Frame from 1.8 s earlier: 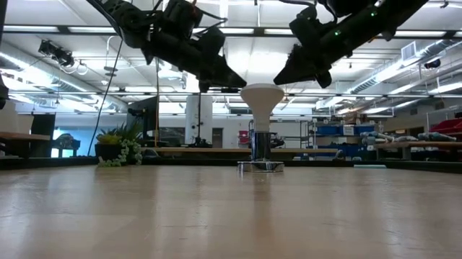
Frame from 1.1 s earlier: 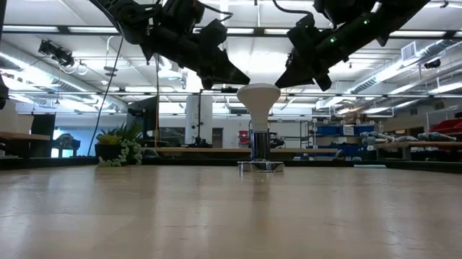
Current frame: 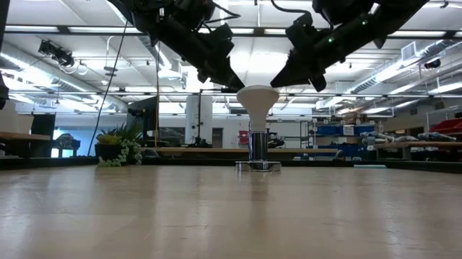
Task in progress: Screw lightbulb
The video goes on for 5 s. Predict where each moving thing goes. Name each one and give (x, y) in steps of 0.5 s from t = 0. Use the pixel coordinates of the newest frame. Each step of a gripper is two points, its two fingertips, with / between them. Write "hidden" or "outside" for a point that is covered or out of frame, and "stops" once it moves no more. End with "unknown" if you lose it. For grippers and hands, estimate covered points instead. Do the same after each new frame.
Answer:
white lightbulb: (258, 111) (258, 111) (260, 111) (261, 111) (260, 112) (264, 111) (265, 111) (264, 112) (263, 112) (264, 112) (250, 130)
robot's left gripper: (243, 89)/(243, 89) (250, 82)/(250, 82) (247, 75)/(247, 75) (248, 88)/(248, 88) (248, 89)/(248, 89) (254, 83)/(254, 83) (260, 65)/(260, 65) (251, 88)/(251, 88) (252, 91)/(252, 91) (261, 84)/(261, 84) (260, 71)/(260, 71)
robot's right gripper: (272, 86)/(272, 87) (275, 92)/(276, 92) (273, 81)/(274, 81) (276, 84)/(276, 85) (276, 92)/(276, 92) (276, 93)/(276, 93) (279, 77)/(279, 77) (275, 85)/(275, 85) (276, 90)/(277, 90) (281, 97)/(282, 98) (282, 82)/(283, 82)

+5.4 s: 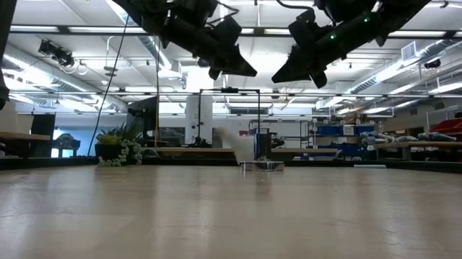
white lightbulb: (238, 145) (204, 151) (197, 151) (195, 151) (196, 151) (199, 151) (203, 151) (213, 150) (226, 148) (234, 148) (233, 151)
chrome lamp socket: (262, 153) (262, 153) (262, 153) (262, 153) (261, 153) (261, 153) (261, 153) (261, 153) (269, 153) (278, 154) (279, 154)
robot's left gripper: (255, 73)/(255, 73) (246, 89)/(246, 89) (240, 108)/(240, 108) (228, 122)/(228, 122) (186, 137)/(188, 139) (180, 146)/(190, 150) (180, 159)/(190, 162) (183, 163)/(188, 164) (207, 163)/(213, 161) (206, 161)/(216, 158) (210, 152)/(217, 151)
robot's right gripper: (273, 80)/(274, 80) (276, 87)/(276, 87) (288, 114)/(288, 115) (278, 154)/(278, 155) (271, 150)/(271, 150) (268, 146)/(268, 146) (268, 145)/(268, 146) (267, 145)/(268, 145) (267, 144)/(268, 144) (259, 135)/(260, 135) (258, 134)/(259, 134)

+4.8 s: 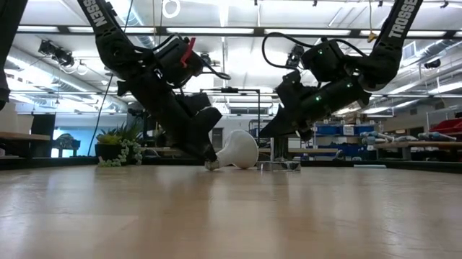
robot's left gripper: (207, 160)/(215, 159) (214, 128)/(220, 128) (223, 121)/(225, 121) (231, 111)/(231, 111) (214, 90)/(214, 90) (178, 75)/(178, 75) (167, 76)/(167, 76) (156, 76)/(156, 76) (146, 79)/(146, 79) (140, 77)/(140, 77) (133, 77)/(133, 77)
robot's right gripper: (260, 135)/(260, 135) (257, 133)/(257, 133) (260, 107)/(260, 107) (286, 93)/(286, 93) (319, 80)/(319, 81) (341, 67)/(341, 67) (346, 63)/(346, 63) (359, 54)/(359, 55) (371, 48)/(371, 48) (373, 53)/(373, 53) (382, 50)/(382, 50)

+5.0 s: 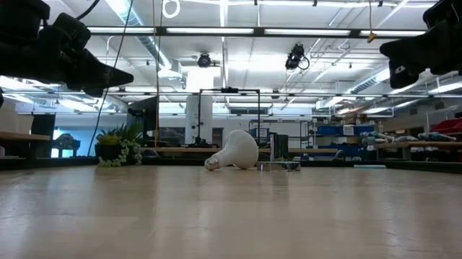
robot's left gripper: (133, 77)/(133, 77) (121, 66)/(121, 66) (124, 69)/(124, 69) (127, 64)/(127, 64) (127, 74)/(127, 73) (127, 66)/(127, 66) stops
robot's right gripper: (382, 50)/(382, 50) (375, 55)/(375, 55) (359, 71)/(359, 71) (357, 74)/(357, 74) (353, 80)/(352, 81) stops

